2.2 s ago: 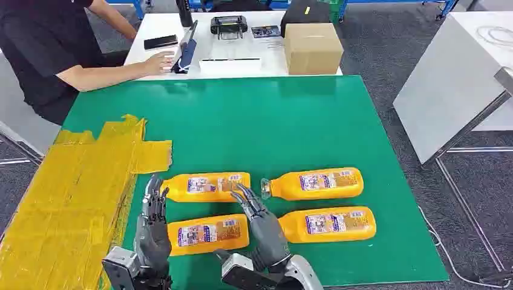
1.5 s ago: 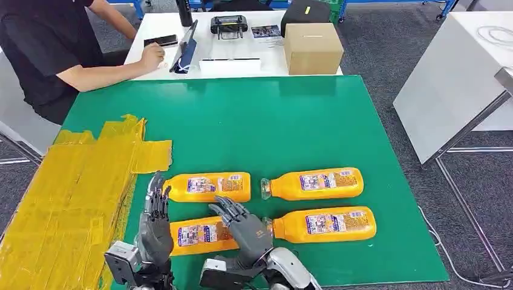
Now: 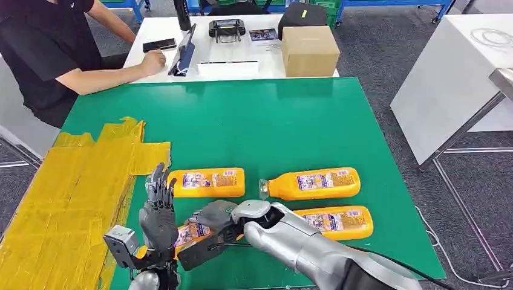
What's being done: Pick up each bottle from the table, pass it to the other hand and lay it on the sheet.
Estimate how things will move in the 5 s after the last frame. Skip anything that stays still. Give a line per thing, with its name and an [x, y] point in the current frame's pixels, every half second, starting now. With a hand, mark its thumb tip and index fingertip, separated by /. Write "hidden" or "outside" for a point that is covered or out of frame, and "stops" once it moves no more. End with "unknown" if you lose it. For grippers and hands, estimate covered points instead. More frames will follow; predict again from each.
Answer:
orange detergent bottle: [186, 236] [181, 228] [178, 224] [183, 207] [201, 182] [203, 182] [197, 191] [189, 198] [181, 203] [161, 212] [141, 221]
left robot hand: [143, 211]/[160, 163] [45, 224]/[37, 191] [0, 265]/[3, 234] [5, 269]/[11, 239] [26, 253]/[34, 228] [82, 231]/[90, 198] [129, 223]/[119, 184] [149, 224]/[129, 186] [160, 225]/[138, 189] [163, 228]/[145, 192] [165, 231]/[151, 195]
right robot hand: [204, 242]/[188, 220] [204, 238]/[188, 211] [201, 238]/[187, 210] [198, 234]/[198, 196] [207, 222]/[220, 174] [208, 223]/[222, 175] [204, 230]/[215, 183] [201, 236]/[207, 190] [197, 240]/[199, 195] [185, 242]/[179, 202] [173, 245]/[159, 207]

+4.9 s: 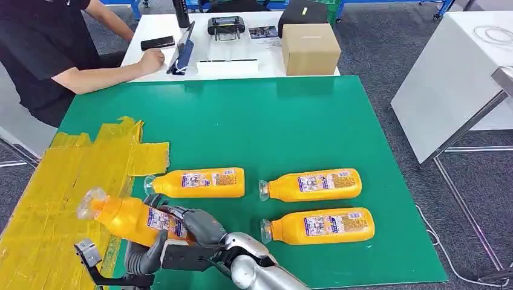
orange detergent bottle: [140, 221] [144, 219] [115, 202] [99, 198] [103, 207] [113, 220] stops
left robot hand: [164, 232]/[150, 195] [169, 229]/[155, 196] [147, 208]/[118, 179] [125, 211]/[104, 173] [121, 223]/[112, 179] [124, 236]/[126, 194] [123, 243]/[130, 203] [124, 242]/[126, 203] [112, 246]/[118, 205] [104, 238]/[107, 194] [89, 210]/[96, 164]
right robot hand: [172, 244]/[159, 207] [175, 247]/[160, 205] [185, 221]/[193, 163] [210, 195]/[219, 142] [221, 190]/[226, 135] [229, 186]/[230, 130] [229, 181]/[230, 126] [230, 182]/[230, 126] [226, 183]/[225, 131] [222, 188]/[220, 138] [217, 200]/[213, 154]
human hand: [158, 51]/[163, 54] [159, 51]/[164, 54] [159, 50]/[164, 54] [159, 50]/[164, 54] [159, 50]/[164, 54] [159, 51]/[164, 55] [158, 52]/[163, 55] [158, 53]/[163, 56] [158, 52]/[164, 56] [155, 48]/[161, 52] [125, 85]/[127, 93]

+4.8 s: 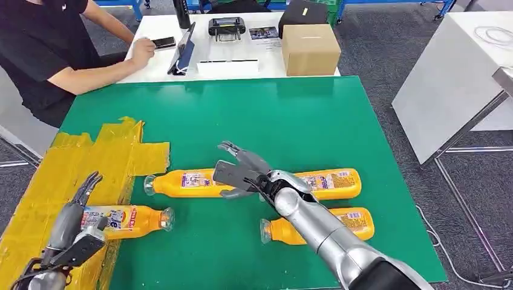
orange detergent bottle: [111, 223] [111, 223] [111, 223] hidden hidden hidden [156, 62] stops
orange detergent bottle: [198, 183] [198, 183] [198, 183] [198, 183] [196, 177] [192, 167] [188, 157] [192, 145] [174, 153] [138, 178] [111, 203]
left robot hand: [105, 220]/[101, 175] [71, 199]/[91, 150] [66, 195]/[93, 145] [65, 194]/[92, 143] [54, 198]/[83, 146] [37, 205]/[69, 151] [19, 212]/[55, 157] [18, 217]/[51, 163] [85, 208]/[85, 159] [126, 203]/[100, 156] [131, 211]/[107, 160]
right robot hand: [220, 194]/[218, 146] [214, 207]/[207, 163] [212, 209]/[204, 165] [214, 206]/[210, 168] [215, 200]/[212, 165] [215, 191]/[213, 157] [215, 182]/[215, 150] [220, 172]/[220, 140] [204, 188]/[205, 145] [178, 205]/[175, 162] [157, 231]/[151, 183]
human hand: [150, 42]/[155, 46] [96, 135]/[94, 148] [68, 207]/[56, 232] outside outside outside [147, 70]/[155, 90] [138, 48]/[143, 54] [144, 54]/[151, 59] stops

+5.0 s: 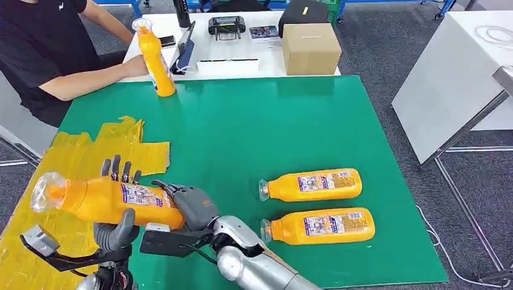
orange detergent bottle: [111, 203] [106, 207] [107, 210] [106, 215] [102, 223] [99, 231] [99, 233] [99, 234] [99, 236] [99, 236] [71, 226]
left robot hand: [131, 211]/[107, 160] [138, 215]/[116, 169] [144, 217]/[121, 179] [138, 225]/[121, 189] [123, 236]/[118, 198] [108, 247]/[116, 208] [88, 243]/[100, 204] [67, 240]/[84, 200] [46, 236]/[67, 195] [45, 240]/[59, 189] [42, 243]/[56, 186]
right robot hand: [157, 231]/[151, 183] [154, 235]/[143, 186] [153, 237]/[143, 187] [173, 232]/[165, 180] [204, 222]/[198, 167] [235, 212]/[230, 155] [257, 227]/[253, 170] [279, 242]/[275, 185] [301, 256]/[298, 200] [319, 269]/[318, 215] [330, 270]/[333, 217]
human hand: [146, 56]/[151, 61] [146, 56]/[151, 61] [146, 56]/[151, 61] [146, 56]/[151, 61] [146, 56]/[151, 61] [146, 56]/[151, 61] [133, 53]/[139, 57] [121, 51]/[127, 54] [108, 48]/[115, 50] [91, 152]/[66, 172] [55, 204]/[23, 232]

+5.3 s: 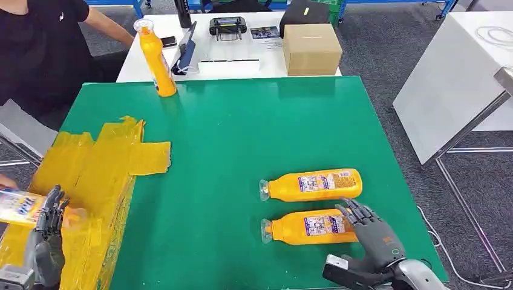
orange detergent bottle: [28, 210] [52, 145] [75, 80] [96, 56] [116, 58] [135, 60] [143, 61] stops
orange detergent bottle: [321, 226] [325, 229] [329, 233] [310, 216] [276, 186] [243, 156] [196, 157] [154, 176] [137, 191] [129, 200] [129, 203]
left robot hand: [38, 243]/[58, 187] [38, 233]/[58, 181] [38, 223]/[58, 176] [57, 219]/[74, 174] [88, 219]/[100, 175] [118, 218]/[126, 175] [150, 220]/[144, 179] [166, 221]/[151, 178] [159, 218]/[147, 170] [156, 220]/[147, 177] [158, 222]/[149, 188]
right robot hand: [330, 259]/[336, 206] [340, 257]/[343, 211] [349, 255]/[349, 215] [331, 242]/[333, 203] [296, 221]/[302, 179] [260, 201]/[271, 155] [220, 203]/[228, 157] [186, 220]/[191, 175] [173, 234]/[173, 187] [167, 242]/[165, 194] [165, 246]/[165, 198]
human hand: [18, 188]/[4, 212] [51, 141]/[50, 162] [84, 93]/[97, 111] [103, 68]/[118, 83] [112, 58]/[124, 70] [121, 49]/[129, 58] [127, 50]/[134, 56] [131, 56]/[137, 60] stops

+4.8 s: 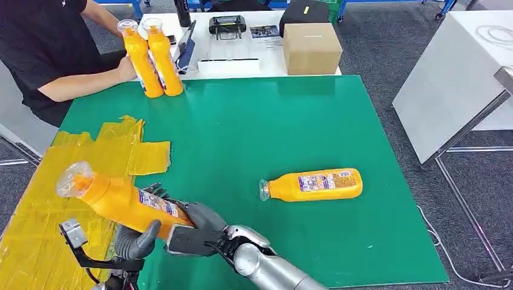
orange detergent bottle: [128, 203] [131, 203] [119, 191] [96, 209] [100, 227] [102, 217] [103, 221] [103, 218] [103, 209] [0, 205] [7, 101]
left robot hand: [156, 222]/[150, 186] [161, 222]/[147, 191] [147, 209]/[108, 183] [111, 225]/[98, 191] [108, 245]/[107, 207] [108, 249]/[103, 200] [92, 255]/[98, 207] [22, 231]/[46, 180] [2, 242]/[28, 181] [0, 243]/[26, 180] [1, 236]/[25, 177]
right robot hand: [165, 246]/[167, 199] [166, 245]/[163, 196] [187, 250]/[187, 195] [234, 219]/[223, 173] [248, 212]/[234, 167] [251, 207]/[236, 160] [262, 202]/[261, 147] [309, 200]/[302, 162] [355, 211]/[351, 179] [360, 201]/[365, 170] [346, 199]/[347, 160]
human hand: [131, 56]/[137, 61] [131, 56]/[137, 61] [131, 56]/[137, 61] [131, 56]/[137, 61] [132, 57]/[139, 62] [133, 58]/[139, 63] [110, 48]/[121, 56] [65, 171]/[42, 191] [80, 195]/[54, 224] outside [8, 52]/[16, 76]

